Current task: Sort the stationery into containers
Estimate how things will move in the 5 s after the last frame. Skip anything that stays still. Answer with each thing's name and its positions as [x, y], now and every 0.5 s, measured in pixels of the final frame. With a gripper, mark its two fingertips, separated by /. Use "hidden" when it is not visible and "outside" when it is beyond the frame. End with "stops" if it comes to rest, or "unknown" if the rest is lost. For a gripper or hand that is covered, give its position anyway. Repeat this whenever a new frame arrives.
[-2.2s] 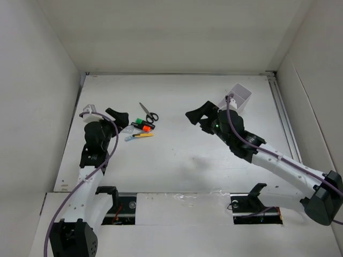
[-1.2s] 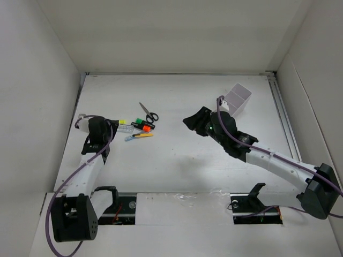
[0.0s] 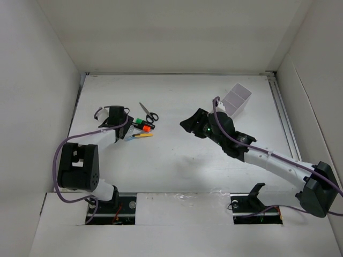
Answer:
clear spray bottle with blue cap: [123, 128] [123, 127] [123, 125] [123, 124] [123, 122] [155, 127] [175, 130] [188, 122] [202, 110] hidden hidden
left gripper: [122, 139]/[133, 119] [123, 138]/[132, 120] [124, 136]/[131, 122] [125, 133]/[130, 124] [126, 131]/[129, 126] [156, 137]/[159, 133] [174, 141]/[177, 138] [177, 140]/[180, 136] stops
right gripper: [180, 124]/[190, 132] [178, 124]/[190, 132] [176, 125]/[189, 132] [174, 126]/[188, 133] [172, 126]/[187, 133] [174, 117]/[188, 124] [173, 120]/[186, 126] [184, 114]/[193, 121] [200, 102]/[207, 110] [231, 85]/[235, 91] [234, 83]/[239, 89]

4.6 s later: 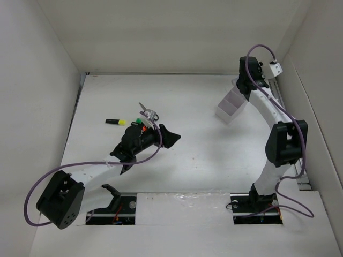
left gripper: [178, 139]/[181, 136] [177, 138]/[178, 135] [175, 137]/[176, 134] [164, 136]/[167, 130] [149, 133]/[153, 125] [127, 130]/[132, 119] [118, 131]/[124, 115] [117, 133]/[126, 115] [117, 131]/[125, 115] stops
right gripper: [237, 83]/[241, 88] [233, 84]/[238, 89] [233, 86]/[238, 88] [226, 92]/[230, 101] [209, 105]/[211, 113] [195, 113]/[198, 118] [192, 114]/[196, 119] [190, 115]/[194, 119] [189, 115]/[193, 119] [187, 116]/[193, 119] [186, 116]/[192, 120]

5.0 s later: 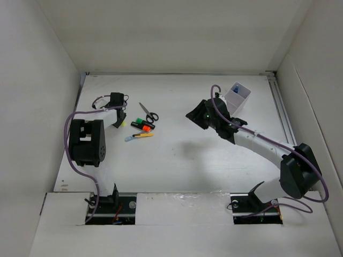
yellow-capped black highlighter: [116, 123] [120, 121] [123, 119] [148, 123] [174, 127] [183, 128] [188, 130] [192, 127] [210, 114] hidden hidden
left gripper: [117, 128]/[125, 115] [120, 126]/[128, 116] [123, 125]/[130, 117] [149, 129]/[153, 122] [175, 133]/[176, 128] [184, 134]/[185, 129] [188, 136]/[189, 131] [190, 135]/[193, 132] [189, 136]/[191, 133] stops
right gripper: [185, 116]/[192, 120] [182, 116]/[191, 121] [178, 116]/[190, 123] [180, 115]/[191, 122] [182, 114]/[193, 122] [184, 117]/[193, 125] [186, 120]/[192, 124] [191, 118]/[195, 121] [213, 106]/[216, 111] [230, 94]/[233, 100] [227, 94]/[232, 98]

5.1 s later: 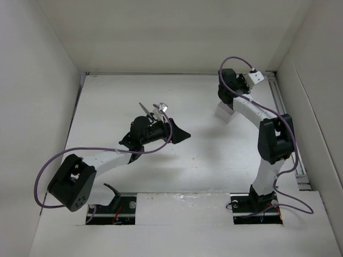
orange-capped black highlighter: hidden hidden hidden hidden [141, 127] [141, 127] [141, 127] [143, 128] [152, 129] [161, 130] [170, 131]
left gripper: [189, 137]/[191, 135] [186, 134]/[188, 131] [180, 132]/[182, 129] [160, 128]/[164, 120] [143, 131]/[150, 121] [139, 132]/[147, 121] [137, 134]/[145, 122] [140, 135]/[146, 124] [149, 136]/[155, 126] [159, 137]/[164, 129] [169, 138]/[173, 131]
right gripper: [226, 95]/[230, 99] [225, 94]/[231, 96] [221, 96]/[231, 99] [213, 104]/[216, 110] [198, 114]/[200, 118] [194, 116]/[197, 120] [193, 116]/[197, 120] [192, 117]/[196, 121] [191, 118]/[194, 122] [189, 120]/[192, 124] [187, 122]/[191, 125]

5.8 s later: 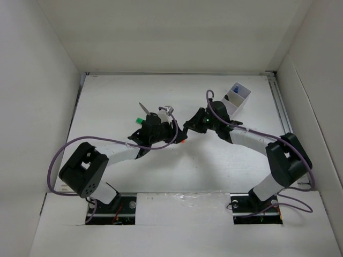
orange-capped black highlighter: [184, 132] [206, 121] [219, 115] hidden hidden hidden hidden [231, 101] stops
left gripper: [185, 139]/[187, 135] [186, 134]/[188, 131] [186, 132]/[188, 129] [187, 133]/[189, 130] [187, 133]/[189, 130] [186, 133]/[188, 130] [173, 129]/[176, 124] [159, 125]/[164, 117] [147, 128]/[155, 118] [138, 130]/[148, 117] [137, 130]/[147, 118]
right gripper: [184, 125]/[188, 128] [208, 115]/[211, 120] [225, 104]/[228, 109] [231, 93]/[234, 98] [228, 94]/[233, 98] [226, 91]/[234, 96] [216, 102]/[223, 108] [206, 118]/[209, 122] [202, 118]/[204, 123] [200, 118]/[203, 123] [199, 118]/[201, 123]

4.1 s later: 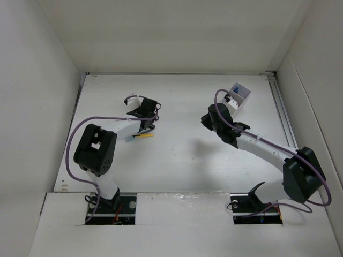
left gripper: [145, 129]/[153, 118] [138, 130]/[147, 117] [137, 130]/[146, 119] [136, 128]/[146, 117] [138, 129]/[147, 119] [139, 133]/[150, 121] [140, 133]/[152, 121] [140, 130]/[154, 120] [140, 130]/[154, 120] [142, 129]/[153, 122] [144, 125]/[152, 119]
right gripper: [201, 118]/[203, 123] [200, 118]/[202, 123] [199, 118]/[201, 123] [195, 117]/[199, 123] [190, 118]/[196, 124] [187, 120]/[194, 126] [185, 122]/[193, 128] [185, 123]/[193, 128] [186, 123]/[193, 128] [187, 121]/[195, 127] [186, 120]/[195, 126]

